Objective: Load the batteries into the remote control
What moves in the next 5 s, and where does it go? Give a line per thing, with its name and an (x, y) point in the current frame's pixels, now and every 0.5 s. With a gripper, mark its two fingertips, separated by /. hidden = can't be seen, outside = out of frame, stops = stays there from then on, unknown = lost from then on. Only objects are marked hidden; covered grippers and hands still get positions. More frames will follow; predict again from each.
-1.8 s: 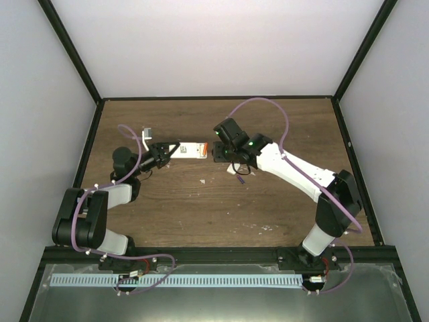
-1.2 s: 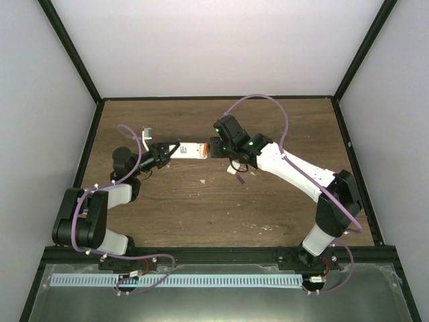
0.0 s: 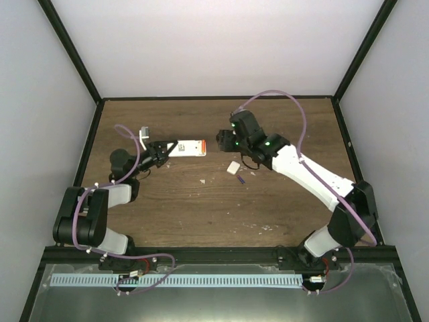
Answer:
robot's right gripper: (219, 137)/(236, 137) (221, 131)/(234, 138) (212, 134)/(221, 143) (207, 133)/(214, 143) (204, 135)/(210, 145) (202, 137)/(206, 145) (202, 138)/(205, 144) (202, 138)/(204, 144) stops

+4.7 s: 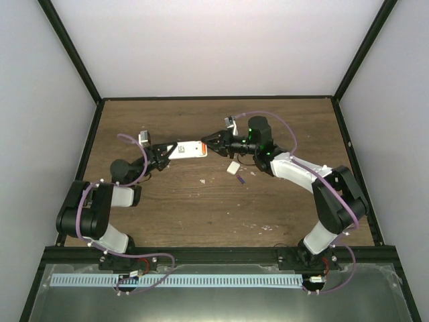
white remote control: (187, 150) (186, 151) (185, 151) (185, 151) (181, 148) (179, 150) (178, 152) (177, 153) (176, 154) (178, 155) (181, 156)
orange battery: (204, 147) (203, 148) (202, 149) (202, 149) (198, 146) (196, 148) (194, 149) (193, 150) (192, 152) (194, 153) (196, 155)
robot's left gripper: (178, 145)/(177, 144) (177, 145)/(176, 144) (176, 145)/(175, 144) (176, 145)/(175, 144) (172, 144)/(172, 143) (170, 146)/(169, 145) (167, 147)/(167, 145) (168, 150)/(168, 148) (168, 150)/(168, 148) (168, 150)/(168, 148) (173, 152)/(173, 150)
robot's right gripper: (202, 141)/(203, 144) (201, 143)/(203, 145) (199, 150)/(201, 152) (199, 152)/(201, 153) (200, 152)/(206, 155) (219, 157)/(231, 159) (235, 176)/(246, 176) (236, 180)/(245, 179) (237, 181)/(244, 180) (240, 182)/(242, 182) (221, 166)/(222, 166)

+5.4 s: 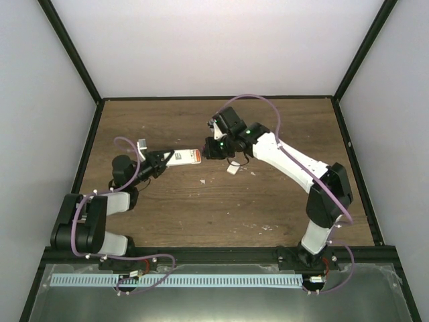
purple battery: (204, 151) (199, 155) (197, 159) (197, 160) (196, 160) (196, 160) (197, 159) (198, 157) stops
robot's right gripper: (204, 154)/(205, 154) (200, 159)/(202, 159) (198, 162)/(200, 162) (198, 164)/(200, 164) (197, 163)/(199, 163) (196, 162)/(200, 162) (193, 156)/(204, 156) (200, 154)/(215, 153) (202, 153)/(214, 155) (198, 157)/(208, 161) (198, 159)/(205, 161)

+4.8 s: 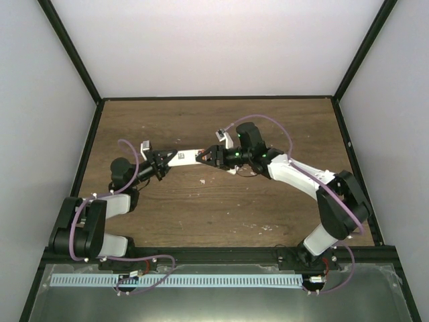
robot's right gripper: (198, 159)/(206, 162) (198, 158)/(204, 160) (198, 158)/(201, 159) (198, 158)/(201, 159) (197, 156)/(200, 157) (196, 153)/(202, 157) (199, 150)/(203, 153) (201, 153)/(203, 155) (205, 146)/(213, 150) (222, 146)/(239, 142) (223, 165)/(237, 153)

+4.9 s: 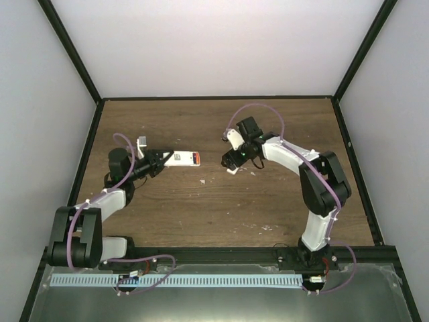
white remote control: (182, 158) (180, 158) (180, 158) (180, 158) (180, 158) (181, 156) (182, 156) (183, 158) (186, 162) (186, 165) (187, 167)
orange battery: (198, 158) (196, 158) (196, 158) (196, 158) (196, 158) (197, 156) (197, 156) (199, 159) (202, 164) (202, 168) (202, 171)
purple battery: (194, 158) (193, 158) (192, 158) (193, 158) (193, 158) (194, 156) (195, 156) (196, 159) (198, 164) (199, 167) (200, 170)
white battery cover: (233, 168) hidden hidden hidden hidden (232, 167) (232, 166) (229, 165) (222, 163) (213, 167) (204, 171)
robot's left gripper: (173, 153)/(174, 152) (172, 153)/(172, 152) (172, 153)/(172, 152) (172, 154)/(172, 152) (172, 154)/(173, 152) (173, 152)/(173, 150) (174, 151)/(174, 149) (175, 152)/(176, 150) (179, 156)/(179, 154) (180, 160)/(181, 159) (180, 160)/(181, 158)
robot's right gripper: (223, 163)/(237, 152) (227, 173)/(238, 160) (230, 171)/(239, 161) (231, 171)/(239, 161) (231, 171)/(239, 161) (232, 173)/(240, 163) (232, 172)/(239, 163) (233, 172)/(240, 163) (222, 169)/(228, 159) (209, 171)/(214, 160) (205, 178)/(209, 166)

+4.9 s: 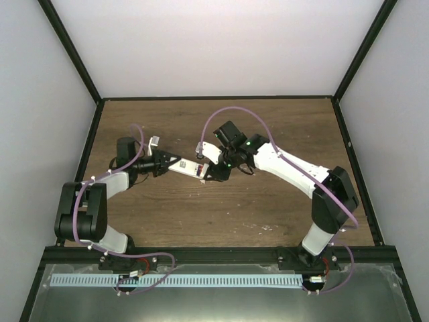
white remote control: (187, 167) (187, 167) (187, 168) (187, 168) (186, 168) (186, 168) (188, 172) (187, 176) stops
orange battery: (202, 171) (202, 171) (202, 172) (202, 172) (201, 172) (201, 172) (203, 176) (202, 179) (202, 184) (203, 182) (203, 180)
purple battery: (200, 170) (199, 170) (199, 170) (199, 171) (199, 172) (198, 172) (200, 175) (199, 178) (200, 184) (200, 181) (200, 180)
robot's left gripper: (180, 160)/(181, 159) (180, 159)/(181, 158) (181, 161)/(182, 159) (181, 161)/(182, 160) (181, 161)/(181, 160) (181, 161)/(181, 160) (181, 164)/(181, 162) (181, 169)/(181, 168) (182, 175)/(182, 174) stops

